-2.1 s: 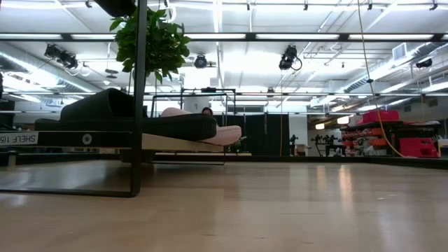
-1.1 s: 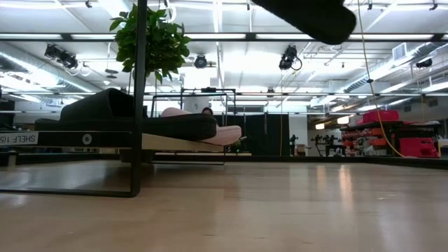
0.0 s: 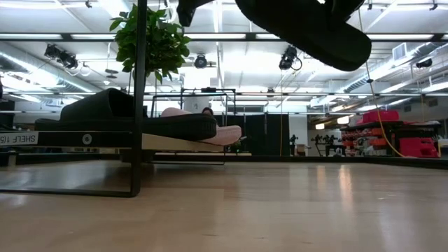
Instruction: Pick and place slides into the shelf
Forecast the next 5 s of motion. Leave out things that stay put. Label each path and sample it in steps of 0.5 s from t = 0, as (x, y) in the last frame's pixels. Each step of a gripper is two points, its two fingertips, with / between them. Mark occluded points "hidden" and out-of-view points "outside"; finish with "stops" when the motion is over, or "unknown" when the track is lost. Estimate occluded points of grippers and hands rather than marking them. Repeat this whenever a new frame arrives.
black slide sandal: (300, 22) (296, 20) (289, 23) (282, 24) (272, 22) (252, 19) (215, 15) (179, 15) (145, 32) (113, 61) (105, 77)
robot's left gripper: outside outside outside outside (221, 12)/(222, 7) (186, 7)/(187, 2) (132, 26)/(134, 21) (116, 0)/outside (77, 2)/outside (73, 19)/(77, 13) (55, 41)/(60, 37)
robot's right gripper: (329, 28)/(325, 34) (324, 27)/(319, 33) (319, 35)/(314, 41) (316, 29)/(311, 35) (334, 26)/(320, 43) (355, 40)/(338, 52) (361, 17)/(346, 29) (355, 15)/(344, 25) (359, 22)/(349, 29) (380, 82)/(367, 81) (366, 69)/(355, 71)

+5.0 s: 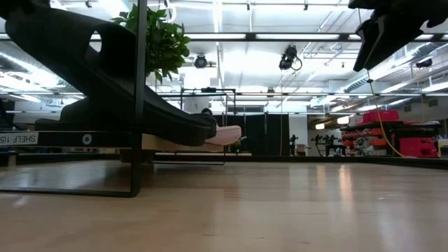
black slide sandal: (105, 77) (92, 77) (83, 84) (77, 94) (74, 94) (74, 94) (74, 96) (75, 102) (76, 107) stops
robot's left gripper: (55, 41)/(60, 37) (43, 43)/(48, 39) (36, 55)/(41, 51) (25, 75)/(31, 73) (13, 77)/(23, 72) (13, 78)/(25, 72) (7, 81)/(30, 70) outside/(26, 71) (9, 74)/(33, 64) (80, 47)/(91, 37) (104, 34)/(107, 28)
robot's right gripper: (366, 69)/(355, 71) (364, 68)/(354, 71) (361, 66)/(352, 69) (359, 64)/(350, 68) (358, 63)/(350, 68) (359, 63)/(350, 68) (360, 63)/(351, 68) (361, 62)/(352, 68) (360, 62)/(351, 68) (363, 45)/(356, 56) (346, 3)/(345, 4)

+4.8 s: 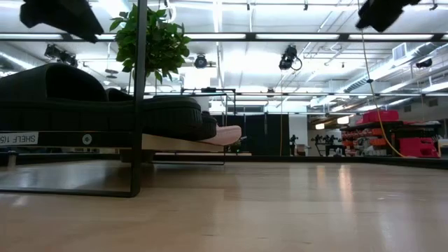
robot's left gripper: (97, 39)/(103, 32) (114, 28)/(115, 26) (147, 24)/(147, 24) (191, 28)/(191, 27) (156, 11)/(156, 11) (140, 27)/(140, 27) (138, 29)/(138, 29) (129, 24)/(129, 24) (122, 25)/(122, 25) (118, 21)/(118, 21) (116, 20)/(116, 20)
robot's right gripper: (361, 26)/(357, 32) (332, 20)/(332, 21) (319, 19)/(319, 19) (319, 31)/(319, 31) (316, 35)/(316, 35) (314, 37)/(314, 37) stops

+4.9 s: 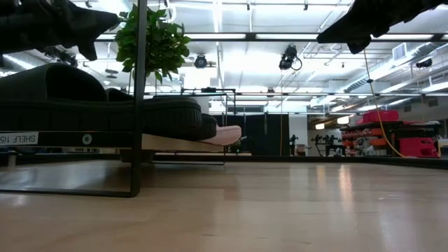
robot's left gripper: (116, 18)/(116, 18) (115, 28)/(115, 28) (117, 52)/(117, 52) (116, 73)/(116, 72) (118, 72)/(117, 72) (118, 72)/(117, 72) (118, 73)/(118, 72) (118, 74)/(118, 74) (118, 76)/(117, 75) (116, 73)/(116, 72) (117, 73)/(116, 71)
robot's right gripper: (317, 39)/(317, 39) (318, 39)/(318, 39) (336, 69)/(336, 69) (339, 53)/(339, 53) (342, 63)/(342, 63) (358, 63)/(358, 63) (358, 56)/(358, 56) (356, 58)/(356, 58) (351, 69)/(351, 69) stops

